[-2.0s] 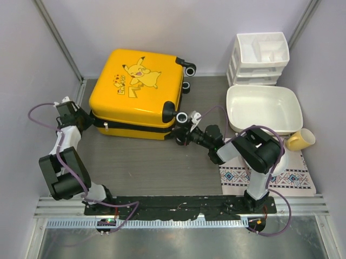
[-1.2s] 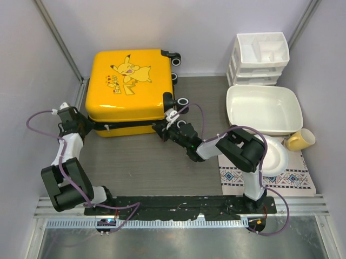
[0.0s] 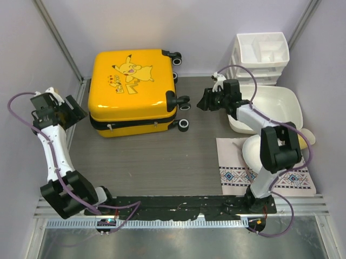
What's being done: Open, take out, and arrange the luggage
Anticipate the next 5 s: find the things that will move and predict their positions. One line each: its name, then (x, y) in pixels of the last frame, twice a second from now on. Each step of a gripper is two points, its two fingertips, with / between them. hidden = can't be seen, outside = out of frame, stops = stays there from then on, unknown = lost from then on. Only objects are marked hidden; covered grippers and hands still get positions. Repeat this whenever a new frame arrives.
yellow Pikachu suitcase: (134, 93) (134, 93) (132, 94) (132, 93) (132, 93) (131, 93) (128, 94) stops
robot's left gripper: (74, 122)/(86, 113) (97, 148)/(105, 137) (106, 138)/(112, 128) (84, 124)/(91, 114) (94, 132)/(102, 123) (97, 137)/(105, 128) (93, 123)/(102, 115) (87, 122)/(100, 114) (89, 122)/(102, 115) (88, 126)/(100, 119) (89, 136)/(100, 126)
robot's right gripper: (197, 106)/(203, 105) (179, 116)/(182, 116) (160, 136)/(163, 135) (179, 124)/(182, 122) (197, 91)/(200, 92) (183, 99)/(185, 100) (170, 135)/(172, 135) (187, 112)/(195, 110) (183, 103)/(190, 103) (182, 104)/(184, 104) (184, 117)/(184, 117)

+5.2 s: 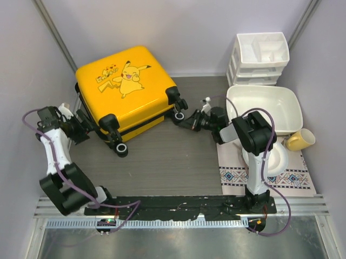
yellow Pikachu suitcase: (127, 96) (127, 96) (127, 96) (128, 97) (131, 101) (133, 100) (134, 100) (134, 100) (134, 100) (130, 99) (127, 95)
robot's left gripper: (90, 136)/(100, 127) (77, 114)/(90, 106) (84, 129)/(97, 120) (69, 126)/(80, 113) (78, 113)/(88, 103) (75, 101)/(90, 96) (125, 131)/(138, 134) (150, 138)/(166, 144) (158, 138)/(171, 140) (157, 127)/(169, 129) (147, 121)/(157, 122)
robot's right gripper: (179, 125)/(179, 125) (181, 130)/(183, 131) (181, 103)/(185, 104) (168, 119)/(171, 120) (166, 137)/(168, 138) (169, 139)/(172, 140) (187, 122)/(193, 122) (195, 119)/(202, 120) (196, 118)/(204, 119) (192, 114)/(198, 114) (164, 104)/(168, 103)

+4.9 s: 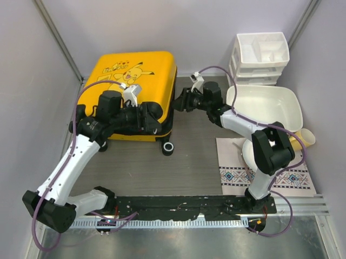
yellow Pikachu suitcase: (128, 97) (125, 89) (124, 86) (123, 85) (115, 84) (100, 81) (91, 79) (86, 78) (78, 77) stops
black garment: hidden (135, 99) (135, 99) (135, 99) (135, 99) (135, 99) (135, 99) (132, 98) (125, 97) stops
robot's left gripper: (150, 123)/(160, 124) (120, 110)/(139, 111) (81, 90)/(109, 100) (103, 78)/(125, 95) (101, 80)/(109, 88) (57, 71)/(58, 71) (33, 63)/(34, 64) (22, 62)/(23, 63) (14, 58)/(32, 69) (19, 53)/(46, 65) (83, 83)/(105, 96)
robot's right gripper: (170, 105)/(175, 104) (155, 85)/(159, 84) (136, 79)/(139, 77) (123, 76)/(127, 73) (116, 76)/(120, 73) (165, 82)/(172, 81) (178, 112)/(184, 110) (170, 113)/(176, 111) (161, 117)/(167, 114) (162, 114)/(170, 111) (206, 88)/(218, 86)

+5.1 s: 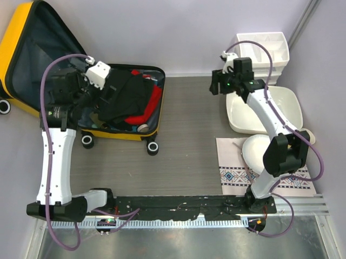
white plastic basin: (264, 110) (264, 110) (257, 110) (233, 111) (217, 111) stops
robot's left gripper: (87, 87)/(109, 99) (110, 104)/(127, 110) (120, 104)/(135, 112) (125, 104)/(138, 112) (125, 104)/(136, 115) (131, 99)/(131, 100) (131, 98)/(132, 98) (115, 99)/(126, 105) (127, 76)/(143, 84) (137, 82)/(152, 91) (140, 88)/(141, 88)
robot's right gripper: (210, 90)/(222, 87) (225, 109)/(237, 109) (212, 116)/(222, 117) (187, 119)/(196, 120) (177, 112)/(185, 114) (179, 100)/(187, 101) (174, 92)/(182, 93) (161, 87)/(169, 88) (163, 85)/(171, 86) (166, 86)/(174, 87) (167, 87)/(175, 87)

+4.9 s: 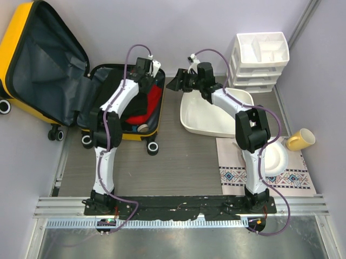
black garment: (122, 98) (120, 102) (122, 102) (123, 103) (126, 102) (148, 92) (155, 93) (156, 94) (166, 91) (203, 98) (220, 108)
robot's left gripper: (139, 86)/(145, 90) (134, 92)/(134, 92) (140, 99)/(140, 99) (140, 101)/(140, 101) (137, 92)/(143, 100) (119, 87)/(134, 94) (110, 102)/(125, 99) (129, 105)/(140, 99) (152, 90)/(154, 90) (197, 87)/(198, 87) (207, 103)/(208, 103)
robot's right gripper: (167, 87)/(175, 88) (164, 82)/(172, 83) (146, 85)/(153, 87) (133, 89)/(138, 93) (135, 92)/(135, 93) (167, 77)/(167, 77) (176, 84)/(177, 84) (176, 85)/(177, 85) (180, 84)/(181, 84) (233, 84)/(233, 84) (240, 99)/(240, 100)

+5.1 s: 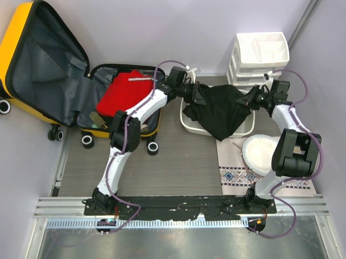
black garment: (219, 111) (214, 112) (213, 112) (213, 112) (214, 112) (212, 111) stops
robot's left gripper: (204, 103)/(205, 103) (188, 100)/(199, 103) (177, 94)/(187, 101) (183, 112)/(193, 117) (192, 106)/(192, 106) (199, 87)/(199, 87) (187, 91)/(195, 97) (152, 68)/(166, 74) (132, 108)/(144, 116) (131, 109)/(133, 121) (138, 117)/(138, 123)
robot's right gripper: (237, 101)/(238, 102) (229, 110)/(230, 110) (226, 111)/(227, 112) (227, 110)/(227, 110) (230, 110)/(232, 111) (231, 113)/(232, 114) (223, 113)/(232, 115) (214, 104)/(226, 102) (214, 100)/(229, 97) (210, 100)/(224, 97) (205, 98)/(216, 96)

